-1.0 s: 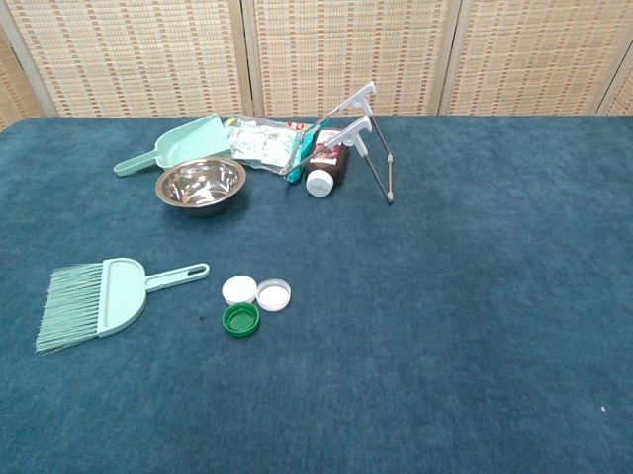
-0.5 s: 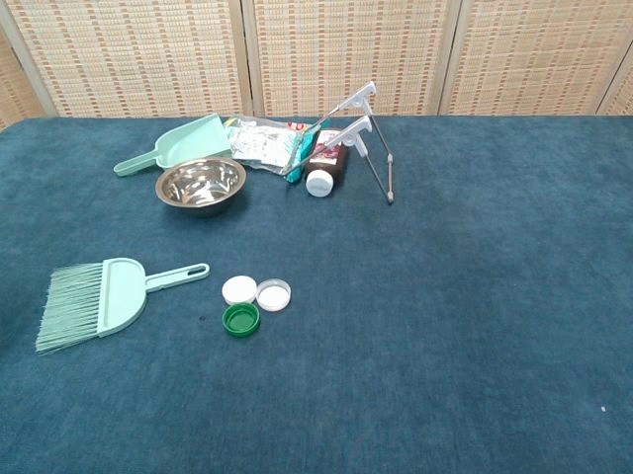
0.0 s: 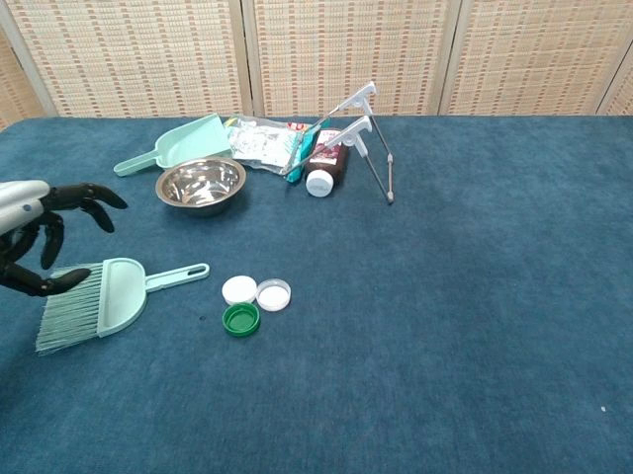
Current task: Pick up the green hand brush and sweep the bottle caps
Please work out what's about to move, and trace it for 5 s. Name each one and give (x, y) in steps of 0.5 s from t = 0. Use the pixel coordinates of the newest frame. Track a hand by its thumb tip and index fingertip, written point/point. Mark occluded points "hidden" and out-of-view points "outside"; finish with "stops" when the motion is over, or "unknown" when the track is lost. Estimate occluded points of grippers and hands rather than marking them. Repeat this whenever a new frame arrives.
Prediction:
mint green hand brush: (111, 298) (111, 298) (111, 298) (107, 298) (102, 298) (126, 267) (148, 240) (184, 261) (224, 277) (268, 289) (291, 294)
white bottle cap: (239, 290) (239, 290) (239, 290) (239, 290) (239, 290) (239, 290) (239, 290) (240, 290) (244, 291) (271, 296) (293, 301)
translucent white bottle cap: (273, 294) (273, 294) (273, 294) (273, 294) (273, 294) (273, 294) (273, 294) (274, 294) (277, 295) (305, 298) (328, 302)
green bottle cap: (241, 319) (241, 319) (241, 319) (241, 319) (241, 319) (241, 319) (241, 319) (241, 319) (241, 319) (266, 323) (287, 330)
five-fingered robot hand: (89, 272)/(126, 206) (140, 281)/(170, 230) (160, 295)/(185, 255) (159, 293)/(175, 266) (154, 292)/(167, 268) (171, 242)/(179, 216) (170, 190)/(178, 168) (208, 218)/(214, 192) (254, 237)/(260, 212) (302, 251)/(309, 224) (328, 257)/(336, 228)

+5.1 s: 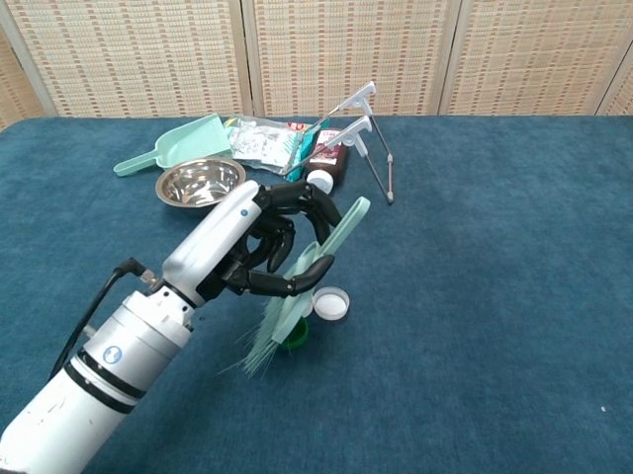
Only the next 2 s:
mint green hand brush: (295, 295) (226, 233) (117, 240) (85, 286) (91, 290)
five-fingered robot hand: (332, 258)/(340, 229) (256, 199)/(264, 170) (157, 221)/(170, 192) (132, 275)/(153, 237) (129, 273)/(166, 181)

